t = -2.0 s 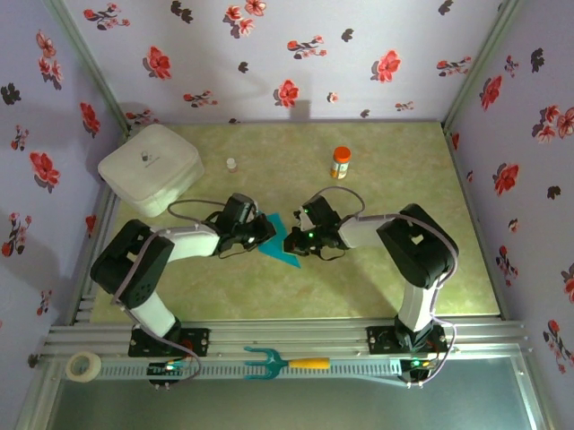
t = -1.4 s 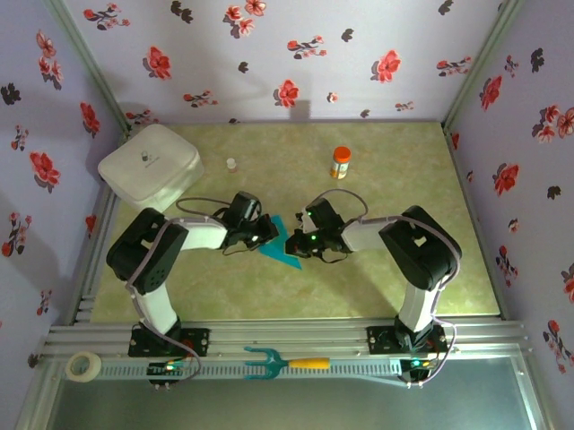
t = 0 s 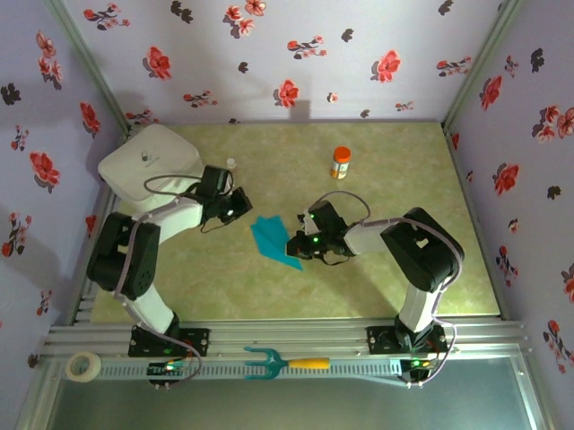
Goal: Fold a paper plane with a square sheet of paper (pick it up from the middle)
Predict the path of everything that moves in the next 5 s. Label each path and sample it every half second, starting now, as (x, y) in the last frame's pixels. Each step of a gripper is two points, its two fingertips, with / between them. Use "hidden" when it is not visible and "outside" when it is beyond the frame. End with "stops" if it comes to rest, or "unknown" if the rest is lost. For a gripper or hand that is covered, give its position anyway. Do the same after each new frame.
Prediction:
robot's left gripper: (250, 208)/(251, 208) (275, 237)/(276, 237) stops
robot's right gripper: (287, 254)/(288, 254) (288, 254)/(288, 254) (284, 249)/(285, 250) (283, 253)/(284, 253) (293, 260)/(294, 260) (304, 266)/(304, 266) (297, 266)/(297, 266) (305, 269)/(305, 269) (300, 262)/(300, 262) (303, 259)/(304, 259) (293, 251)/(293, 251)

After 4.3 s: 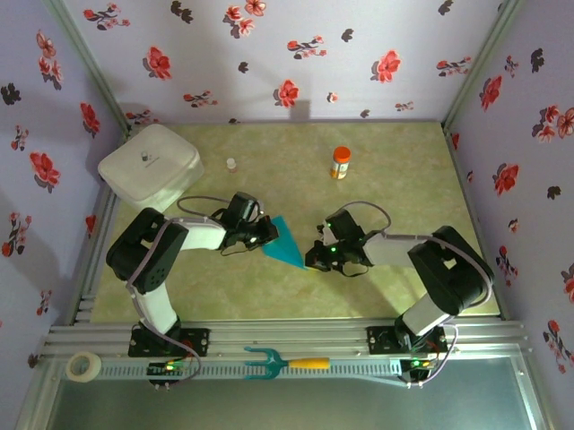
robot's left gripper: (277, 236)/(277, 236) (277, 236)/(277, 235) (275, 234)/(276, 234) (283, 240)/(283, 239) (266, 228)/(266, 227) (252, 222)/(253, 222) (277, 224)/(277, 224) (284, 236)/(284, 236) stops
robot's right gripper: (305, 264)/(306, 264) (291, 247)/(292, 247) (294, 252)/(295, 252) (294, 251)/(295, 252) (294, 251)/(295, 251) (294, 251)/(294, 252) (294, 252)/(295, 252) (297, 250)/(302, 253) (306, 267)/(314, 273) stops

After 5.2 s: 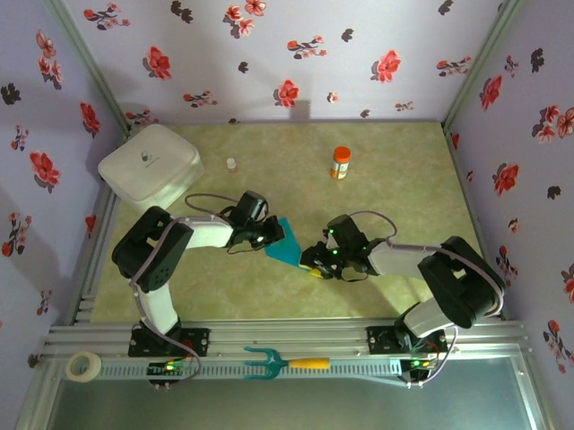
teal folded paper: (282, 242) (282, 242) (282, 242) (282, 241) (285, 240) (295, 235) (303, 227) (308, 221) (311, 216) (314, 211) (309, 223)
robot's left gripper: (283, 237)/(284, 237) (283, 237)/(283, 237) (283, 237)/(283, 237) (280, 233)/(284, 231) (275, 222)/(281, 220) (262, 220)/(268, 218) (254, 221)/(264, 218) (236, 219)/(251, 213) (228, 221)/(247, 213) (220, 219)/(247, 214) (205, 221)/(236, 215)
robot's right gripper: (301, 264)/(308, 270) (297, 259)/(305, 265) (298, 256)/(303, 261) (299, 257)/(300, 258) (305, 256)/(305, 256) (313, 250)/(314, 250) (317, 248)/(318, 248) (324, 239)/(325, 239) (328, 233)/(328, 233) (325, 233)/(326, 233) (322, 236)/(322, 236)

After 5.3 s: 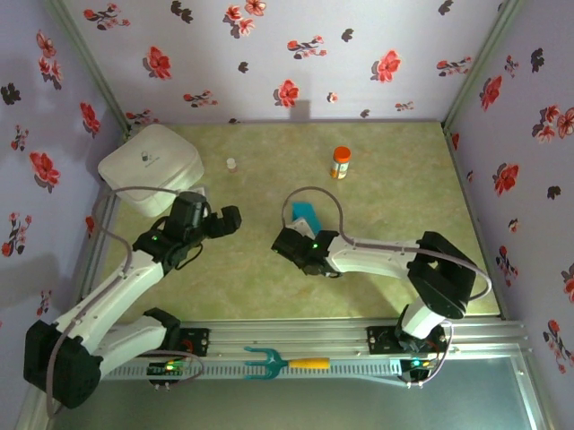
teal folded paper: (307, 229) (306, 233) (305, 236) (304, 239) (306, 240) (307, 240) (309, 241) (308, 244) stops
robot's left gripper: (203, 220)/(234, 213) (209, 223)/(237, 215) (238, 229)/(261, 222) (243, 227)/(262, 222) (258, 231)/(268, 228) (299, 225)/(305, 223) (303, 230)/(307, 229) (300, 241)/(303, 240) stops
robot's right gripper: (314, 251)/(316, 249) (295, 251)/(306, 248) (297, 248)/(300, 249) (298, 251)/(301, 253) (298, 248)/(300, 250) (328, 236)/(332, 240) (326, 241)/(332, 247) (323, 241)/(331, 248) (319, 242)/(327, 249) (317, 236)/(323, 244) (314, 235)/(319, 240)

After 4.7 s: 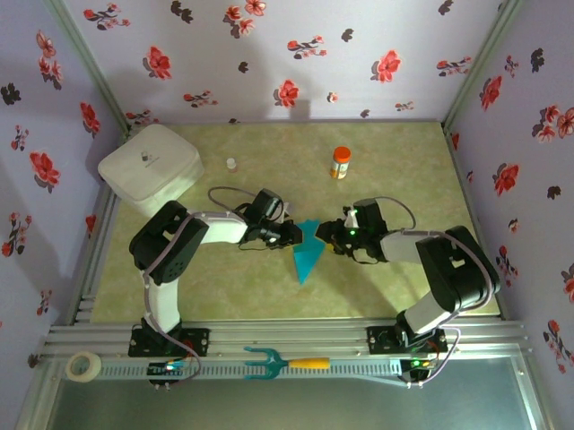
robot's left gripper: (300, 243)/(303, 242) (300, 243)/(303, 242) (300, 233)/(305, 231) (297, 241)/(299, 240) (297, 246)/(297, 246) (297, 246)/(297, 246) (293, 235)/(300, 233) (279, 229)/(293, 230) (250, 227)/(279, 231) (277, 240)/(296, 248) (284, 238)/(301, 246)

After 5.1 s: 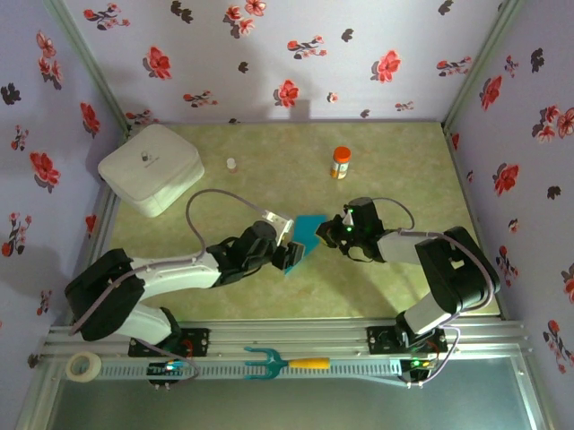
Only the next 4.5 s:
robot's left gripper: (285, 237)/(302, 246) (288, 239)/(303, 249) (303, 249)/(317, 262) (300, 253)/(311, 263) (296, 256)/(304, 264) (296, 259)/(300, 263) (297, 260)/(298, 261) (294, 258)/(295, 259) (297, 257)/(298, 258) (300, 258)/(300, 258)
robot's right gripper: (316, 233)/(316, 233) (315, 234)/(315, 234) (315, 233)/(315, 234) (314, 233)/(315, 233) (314, 233)/(315, 233) (314, 233)/(315, 233) (314, 230)/(319, 237) (328, 226)/(336, 235) (328, 228)/(336, 237) (325, 230)/(333, 239)

